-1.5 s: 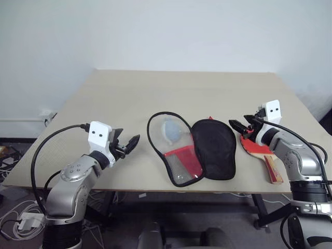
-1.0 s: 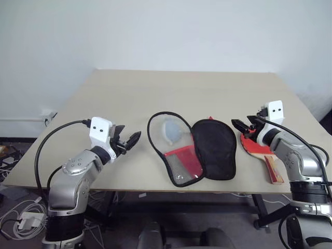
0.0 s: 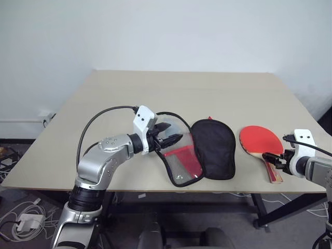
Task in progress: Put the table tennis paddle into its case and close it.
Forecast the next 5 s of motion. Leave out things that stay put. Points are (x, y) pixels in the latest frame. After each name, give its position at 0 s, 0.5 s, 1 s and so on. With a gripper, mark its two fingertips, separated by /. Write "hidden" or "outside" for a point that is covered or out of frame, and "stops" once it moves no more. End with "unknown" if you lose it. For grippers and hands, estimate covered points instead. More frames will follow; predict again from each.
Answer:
red table tennis paddle: (262, 148) (261, 145) (259, 142) (248, 124) (223, 123) (215, 135) (216, 141) stops
left gripper: (183, 135)/(171, 125) (182, 134)/(170, 124) (181, 134)/(169, 124) (174, 130)/(162, 121) (165, 124)/(151, 116) (166, 124)/(152, 117) (167, 125)/(154, 118) (167, 126)/(154, 118) (145, 134)/(133, 126) (150, 142)/(141, 135) (172, 140)/(167, 135)
right gripper: (262, 155)/(274, 155) (261, 154)/(272, 153) (259, 153)/(269, 151) (249, 139)/(258, 136) (224, 136)/(233, 133) (216, 146)/(224, 144) (217, 153)/(225, 150) (209, 145)/(223, 143) (221, 110)/(238, 114) (227, 93)/(245, 100) (230, 85)/(248, 91)

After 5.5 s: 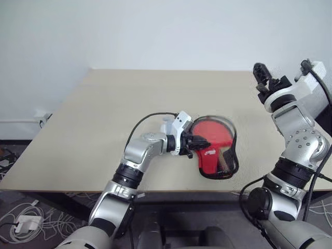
red table tennis paddle: (215, 143) (213, 143) (213, 143) (214, 143) (216, 144) (216, 144) (215, 143) (219, 157) (220, 169) (218, 171) (218, 171)
red and black paddle case: (214, 146) (212, 147) (212, 147) (214, 147) (215, 147) (215, 147) (214, 147) (219, 162) (220, 174) stops
blue and white plush zipper charm: (171, 131) (171, 131) (171, 131) (171, 131) (171, 131) (171, 131) (171, 131) (177, 135) (183, 140) stops
left gripper: (211, 144)/(206, 140) (195, 150)/(187, 142) (199, 151)/(189, 148) (208, 146)/(201, 147) (217, 151)/(210, 152) (213, 152)/(208, 153) (207, 153)/(204, 154) (211, 171)/(207, 172) (211, 185)/(208, 185) (205, 180)/(201, 180) (192, 158)/(187, 156)
right gripper: (256, 64)/(271, 79) (222, 107)/(241, 108) (223, 109)/(242, 110) (226, 108)/(245, 110) (226, 109)/(245, 110) (227, 109)/(246, 110) (227, 109)/(246, 110) (226, 109)/(245, 111) (225, 110)/(244, 112) (221, 115)/(240, 116) (214, 124)/(230, 124)

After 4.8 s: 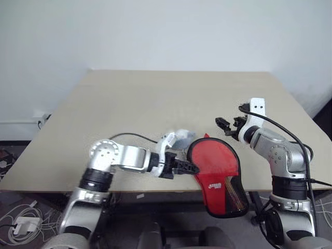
blue and white plush zipper charm: (182, 140) (182, 140) (182, 140) (182, 139) (183, 140) (184, 141) (183, 138) (185, 128) (198, 117) (216, 119) (221, 124)
left gripper: (199, 170)/(195, 169) (181, 140)/(176, 138) (180, 129)/(173, 124) (183, 133)/(174, 125) (184, 138)/(175, 129) (187, 142)/(178, 133) (185, 137)/(179, 132) (185, 125)/(182, 122) (199, 115)/(195, 112) (217, 117)/(213, 113) (224, 118)/(217, 112)
right gripper: (216, 118)/(234, 118) (211, 133)/(224, 132) (205, 146)/(216, 145) (204, 149)/(214, 148) (204, 147)/(214, 146) (205, 147)/(214, 146) (205, 147)/(214, 146) (205, 147)/(214, 146) (205, 148)/(214, 147) stops

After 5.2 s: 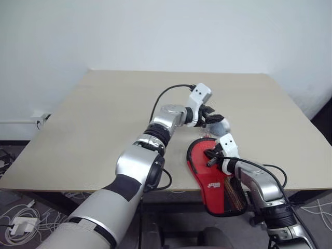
blue and white plush zipper charm: (219, 127) (206, 122) (206, 122) (206, 122) (207, 122) (212, 122) (213, 122) (213, 122) (213, 122) (213, 123) (215, 124)
left gripper: (224, 118)/(215, 110) (195, 125)/(188, 117) (205, 118)/(196, 112) (210, 123)/(202, 117) (211, 125)/(206, 120) (199, 127)/(194, 123) (203, 142)/(193, 132) (206, 153)/(198, 137) (219, 166)/(211, 151) stops
right gripper: (204, 151)/(213, 150) (209, 134)/(217, 133) (206, 141)/(215, 140) (207, 146)/(216, 144) (211, 145)/(219, 143) (212, 145)/(221, 142) (211, 136)/(221, 132) (218, 117)/(224, 114) (214, 112)/(225, 111) (210, 117)/(220, 115) (209, 120)/(219, 117)

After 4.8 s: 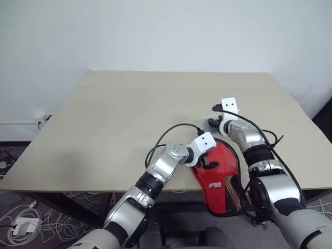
blue and white plush zipper charm: (213, 124) (216, 124) (225, 124) (241, 127) (253, 145) (246, 157) (265, 165) (270, 198) (272, 209) (248, 215) (250, 215)
left gripper: (219, 164)/(212, 150) (219, 164)/(212, 150) (219, 165)/(212, 150) (219, 165)/(212, 150) (219, 165)/(212, 150) (219, 165)/(212, 150) (219, 165)/(212, 150) (221, 167)/(213, 152) (221, 167)/(214, 152) (213, 161)/(205, 148) (203, 151)/(193, 141)
right gripper: (208, 120)/(218, 117) (211, 120)/(220, 117) (220, 121)/(228, 118) (238, 124)/(245, 122) (254, 142)/(260, 140) (244, 160)/(249, 155) (265, 164)/(272, 159) (271, 197)/(278, 191) (273, 215)/(280, 200) (262, 177)/(270, 159) (242, 144)/(253, 128)

